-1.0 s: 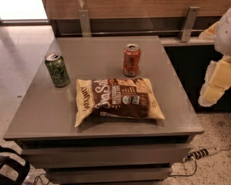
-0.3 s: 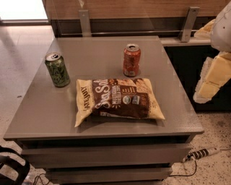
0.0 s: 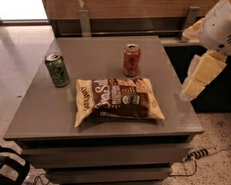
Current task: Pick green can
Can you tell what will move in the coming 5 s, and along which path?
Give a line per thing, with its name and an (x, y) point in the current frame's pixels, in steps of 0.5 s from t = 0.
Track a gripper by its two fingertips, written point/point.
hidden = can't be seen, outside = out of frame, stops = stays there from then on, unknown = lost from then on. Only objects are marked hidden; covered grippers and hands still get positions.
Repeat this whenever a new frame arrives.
robot gripper: (184, 97)/(184, 34) (153, 102)/(163, 40) (127, 100)/(146, 44) (109, 95)/(133, 44) (99, 94)/(125, 43) (89, 92)/(116, 43) (73, 91)/(102, 47) (62, 90)/(92, 49) (54, 87)/(84, 48) (53, 85)/(82, 49) (50, 84)/(79, 50)

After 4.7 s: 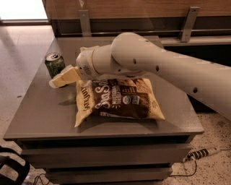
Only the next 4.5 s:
green soda can: (57, 70) (57, 70) (57, 70) (57, 70) (57, 70) (56, 71) (54, 72) (54, 67) (54, 62) (53, 58)
robot gripper: (52, 84)/(81, 49) (49, 84)/(79, 50) (45, 84)/(76, 51) (42, 82)/(70, 53) (43, 76)/(62, 56) (44, 72)/(57, 59) (43, 73)/(56, 60) (42, 69)/(55, 55) (42, 65)/(55, 50) (41, 60)/(54, 46)

